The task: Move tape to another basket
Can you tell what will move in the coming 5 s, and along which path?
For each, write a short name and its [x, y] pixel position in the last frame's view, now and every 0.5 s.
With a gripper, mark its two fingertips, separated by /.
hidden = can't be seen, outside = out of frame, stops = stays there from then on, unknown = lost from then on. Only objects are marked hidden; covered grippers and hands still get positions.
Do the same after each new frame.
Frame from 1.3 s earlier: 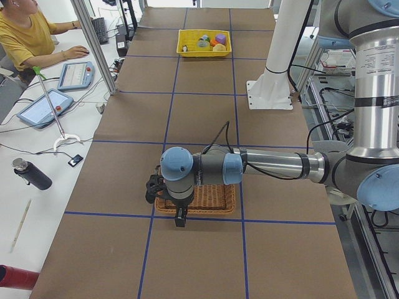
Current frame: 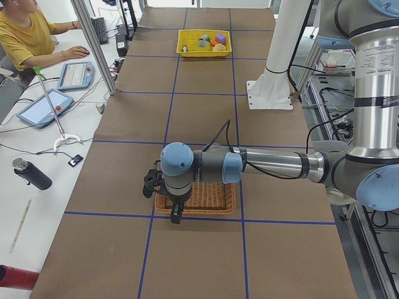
yellow tape roll: [203, 45] [203, 45] [203, 45] [203, 45] [203, 45] [203, 45] [203, 45] [203, 45] [194, 43] [181, 40] [183, 56]
robot's left gripper: [178, 218]/[183, 195] [170, 214]/[178, 192] [159, 208]/[169, 186] [156, 211]/[166, 189] [155, 212]/[165, 191] [155, 213]/[165, 191] [155, 213]/[166, 192] [155, 213]/[166, 192] [155, 213]/[166, 191] [152, 210]/[164, 189] [150, 203]/[162, 183]
robot's right gripper: [195, 8]/[193, 3] [190, 7]/[186, 2] [187, 7]/[183, 3] [188, 23]/[183, 20] [194, 41]/[188, 36] [200, 46]/[194, 42] [202, 48]/[198, 45] [201, 48]/[200, 47] [195, 42]/[193, 41] [181, 39]/[179, 38] [177, 54]/[176, 52]

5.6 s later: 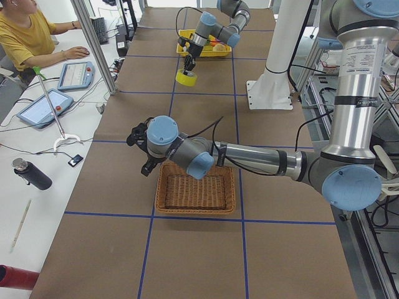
yellow tape roll: [186, 78] [190, 84] [195, 90] [199, 95] [201, 96] [203, 96] [204, 96] [203, 97] [202, 99] [201, 100] [197, 104]
robot's left gripper: [149, 172]/[163, 154] [154, 143]/[165, 126] [168, 119]/[177, 102] [177, 105]/[187, 90] [185, 101]/[195, 86] [190, 99]/[200, 84] [192, 98]/[200, 87] [193, 97]/[199, 88] [192, 98]/[198, 90] [191, 101]/[197, 93] [186, 105]/[191, 96]
robot's right gripper: [185, 76]/[184, 75] [190, 85]/[190, 84] [194, 92]/[193, 90] [196, 93]/[195, 91] [198, 94]/[197, 92] [198, 93]/[197, 92] [199, 93]/[198, 92] [200, 92]/[197, 89] [206, 84]/[200, 81] [201, 75]/[196, 73] [174, 59]/[173, 54]

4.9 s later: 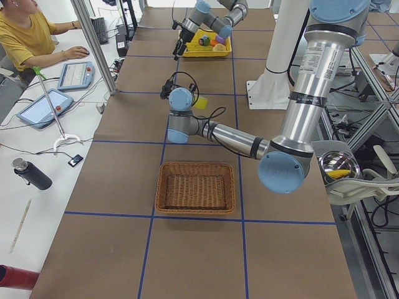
yellow tape roll: [198, 102] [193, 119] [193, 138] [194, 157] [194, 176] [188, 173] [183, 170] stops
robot's left gripper: [187, 104]/[192, 95] [183, 120]/[187, 109] [187, 152]/[189, 140] [189, 178]/[190, 166] [188, 186]/[189, 174] [189, 193]/[191, 175] [184, 194]/[186, 173] [163, 189]/[170, 167] [142, 200]/[154, 179] [130, 220]/[145, 200] [151, 238]/[161, 215]
robot's right gripper: [177, 62]/[176, 58] [167, 41]/[167, 36] [169, 28]/[167, 22] [173, 14]/[170, 9] [175, 4]/outside [177, 2]/outside [178, 2]/outside [179, 2]/outside [180, 2]/outside [183, 3]/outside [186, 3]/outside

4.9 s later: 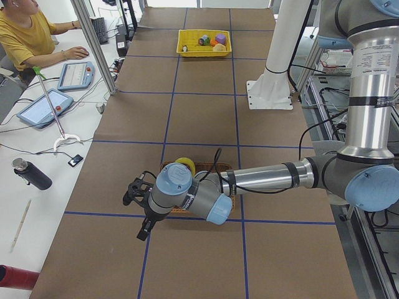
robot's left gripper: [145, 236]/[157, 214] [176, 231]/[180, 207] [184, 219]/[186, 195] [189, 222]/[191, 198] stops
robot's right gripper: [186, 3]/outside [190, 4]/outside [197, 5]/outside [195, 6]/[195, 0] [195, 7]/[194, 2] [196, 7]/[195, 2] [196, 8]/[195, 3] stops

